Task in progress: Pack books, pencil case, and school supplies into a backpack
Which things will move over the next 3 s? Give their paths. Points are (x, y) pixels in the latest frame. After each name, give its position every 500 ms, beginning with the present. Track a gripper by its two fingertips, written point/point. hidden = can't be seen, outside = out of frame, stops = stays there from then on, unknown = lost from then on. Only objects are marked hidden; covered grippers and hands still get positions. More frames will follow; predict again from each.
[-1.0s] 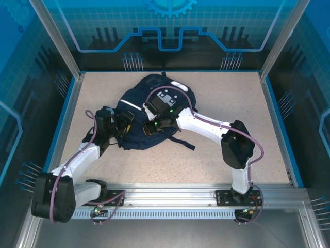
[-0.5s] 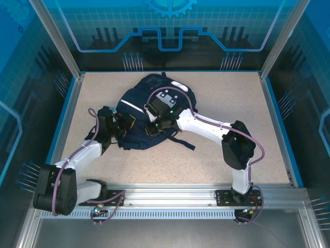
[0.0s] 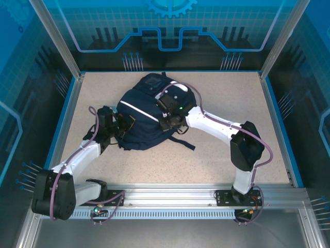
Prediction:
navy blue backpack: (154, 112) (158, 112) (161, 113) stops
left gripper: (129, 129)/(125, 132) (133, 116)/(130, 121) (119, 112)/(115, 112) (110, 119)/(107, 114) (117, 129)/(115, 125) (122, 129)/(121, 124) (125, 128)/(125, 123)
right gripper: (164, 130)/(161, 123) (179, 117)/(177, 111) (200, 111)/(200, 104) (216, 116)/(217, 109) (217, 127)/(217, 122) (213, 127)/(212, 121) (212, 127)/(211, 121)

